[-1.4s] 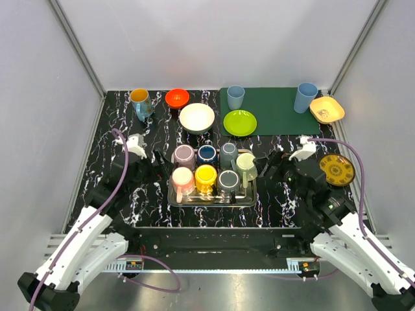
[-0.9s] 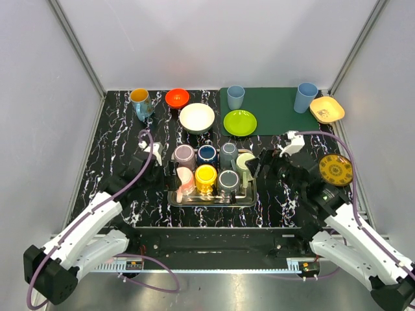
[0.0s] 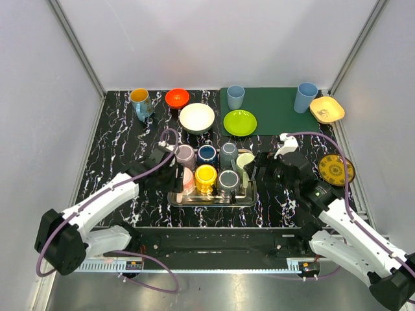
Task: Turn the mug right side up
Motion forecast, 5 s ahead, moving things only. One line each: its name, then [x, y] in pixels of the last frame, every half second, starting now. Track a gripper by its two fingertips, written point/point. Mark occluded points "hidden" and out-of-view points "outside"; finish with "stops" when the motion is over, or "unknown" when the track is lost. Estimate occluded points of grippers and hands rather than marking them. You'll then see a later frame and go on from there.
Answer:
peach pink mug: [184, 181] [184, 181] [184, 180] [185, 175] [202, 149] [216, 132] [214, 132] [220, 125] [282, 134] hidden [307, 141]
left gripper: [179, 192]/[182, 172] [178, 192]/[181, 178] [177, 192]/[181, 184] [177, 189]/[181, 185] [197, 168]/[200, 164] [212, 154]/[214, 150] [212, 155]/[214, 152] [209, 159]/[212, 153] [178, 167]/[185, 149] [171, 173]/[181, 156] [174, 174]/[183, 158]
right gripper: [251, 179]/[244, 167] [251, 180]/[244, 167] [250, 180]/[243, 168] [248, 179]/[241, 168] [236, 176]/[229, 168] [224, 169]/[219, 162] [217, 158]/[215, 154] [224, 149]/[221, 146] [283, 151]/[280, 148] [305, 153]/[300, 149] [303, 151]/[294, 142]

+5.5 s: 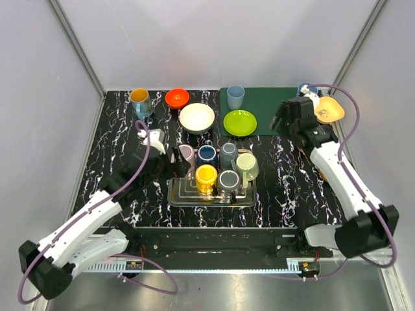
mauve mug: [185, 158] [185, 158] [185, 158] [185, 158] [179, 156] [180, 148] [197, 130] [215, 131] [212, 124] [222, 127] [272, 130]
left gripper: [184, 177]/[189, 163] [165, 167]/[170, 154] [175, 166]/[181, 157] [176, 166]/[180, 161] [169, 168]/[173, 163] [172, 164]/[175, 160] [194, 150]/[196, 146] [211, 153]/[213, 150] [211, 147]/[213, 143] [211, 158]/[213, 152] [178, 171]/[189, 154]
right gripper: [281, 135]/[271, 126] [265, 161]/[256, 152] [265, 163]/[254, 152] [264, 165]/[253, 155] [263, 166]/[252, 155] [254, 168]/[243, 159] [229, 174]/[221, 168] [219, 158]/[215, 153] [215, 148]/[213, 145] [224, 151]/[221, 148] [274, 150]/[269, 147]

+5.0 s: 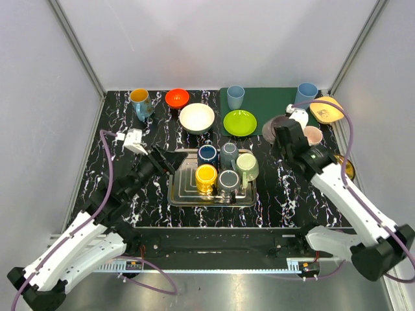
mauve mug: [276, 130] [283, 144] [287, 142] stops
yellow mug: [206, 178] [206, 178] [206, 178] [206, 178] [206, 178] hidden [205, 178] [201, 178] [199, 178] [201, 174] [206, 151]
left gripper: [175, 172]/[187, 154] [173, 180]/[183, 164] [177, 182]/[185, 169] [187, 185]/[193, 172] [204, 192]/[209, 182] [213, 194]/[218, 186] [208, 192]/[212, 188] [201, 194]/[205, 190] [198, 194]/[202, 190] [197, 192]/[200, 188] [204, 170]/[205, 167]
right gripper: [278, 150]/[273, 146] [282, 156]/[277, 153] [285, 154]/[278, 150] [273, 147]/[264, 140] [263, 161]/[255, 153] [258, 168]/[252, 160] [258, 168]/[252, 160] [257, 169]/[250, 160] [256, 170]/[249, 161] [245, 175]/[236, 167] [232, 174]/[226, 169]

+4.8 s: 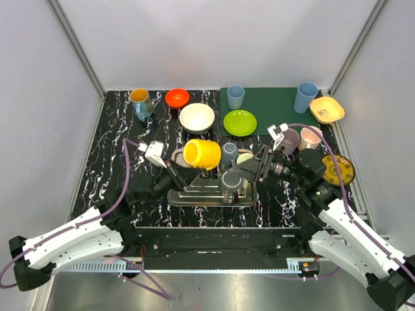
yellow mug: [202, 154] [212, 145] [216, 138] [215, 138] [249, 132] [270, 157] [287, 169] [303, 172] [306, 168] hidden hidden
left gripper: [200, 173]/[202, 169] [210, 165]/[212, 161] [213, 159]/[215, 156] [214, 165]/[216, 161] [193, 180]/[202, 165] [180, 187]/[191, 168] [180, 190]/[191, 172] [183, 192]/[193, 176] [191, 195]/[199, 179] [222, 196]/[224, 181] [239, 198]/[242, 185]
right gripper: [235, 176]/[228, 170] [226, 171]/[221, 166] [219, 166]/[216, 162] [219, 164]/[216, 161] [249, 157]/[246, 153] [272, 174]/[268, 170] [287, 180]/[283, 176] [299, 181]/[294, 176] [294, 179]/[284, 168] [286, 174]/[276, 164] [282, 172]/[273, 162]

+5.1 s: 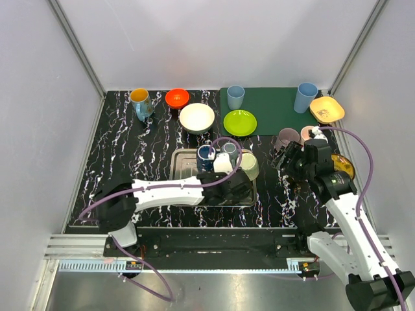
dark grey mug: hidden hidden hidden hidden [224, 174] [209, 145] [222, 142] [222, 137] [218, 135] [247, 128] [273, 155]
left gripper: [243, 198]/[246, 187] [239, 194]/[243, 189] [235, 192]/[239, 187] [230, 194]/[234, 189] [219, 194]/[222, 190] [208, 166]/[210, 162] [218, 163]/[220, 160] [219, 159]/[220, 156] [218, 162]/[220, 158] [198, 175]/[209, 160] [183, 182]/[193, 164]
right gripper: [281, 172]/[272, 162] [280, 172]/[271, 162] [279, 172]/[270, 162] [277, 172]/[267, 163] [267, 171]/[255, 160] [249, 170]/[243, 164] [238, 165]/[234, 160] [227, 163]/[224, 159] [224, 161]/[222, 157] [248, 153]/[245, 149] [274, 173]/[270, 170]

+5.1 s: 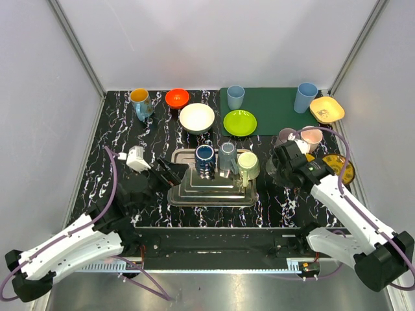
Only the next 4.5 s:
left gripper: [180, 183]/[189, 165] [183, 186]/[192, 170] [187, 188]/[194, 173] [189, 190]/[196, 176] [191, 190]/[197, 177] [190, 192]/[196, 180] [191, 194]/[197, 182] [192, 194]/[197, 182] [187, 192]/[193, 180] [179, 196]/[185, 184]
right gripper: [280, 182]/[276, 178] [276, 187]/[271, 182] [279, 185]/[271, 178] [271, 183]/[261, 174] [245, 183]/[236, 171] [235, 178]/[229, 169] [233, 178]/[226, 167] [230, 178]/[221, 167] [208, 181]/[201, 170] [205, 179]/[197, 168]

